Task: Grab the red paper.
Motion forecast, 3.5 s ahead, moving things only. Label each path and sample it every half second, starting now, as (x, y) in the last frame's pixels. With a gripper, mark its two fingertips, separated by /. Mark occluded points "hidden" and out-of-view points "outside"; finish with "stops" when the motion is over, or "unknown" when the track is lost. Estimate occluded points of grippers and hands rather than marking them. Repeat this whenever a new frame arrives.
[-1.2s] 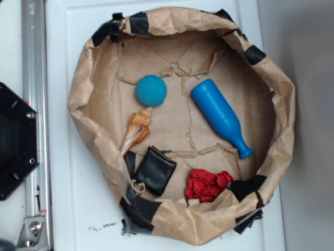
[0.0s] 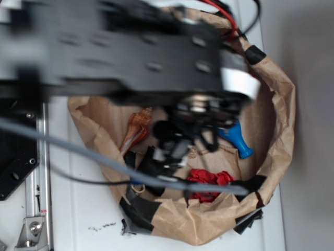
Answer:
crumpled red paper: (208, 185) (210, 194) (213, 199) (218, 199) (218, 198) hidden hidden (199, 95)
blue plastic bottle: (220, 115) (226, 105) (229, 99) (230, 99) stops
teal dimpled ball: (151, 90) (152, 90) (153, 90) (154, 90) hidden (158, 90) stops
black robot gripper: (170, 144)/(211, 128) (176, 176)/(214, 161) (183, 193)/(217, 179) (189, 188)/(223, 175) (196, 192)/(228, 180) (201, 196)/(229, 187) (196, 153)/(227, 145) (190, 110)/(224, 102)

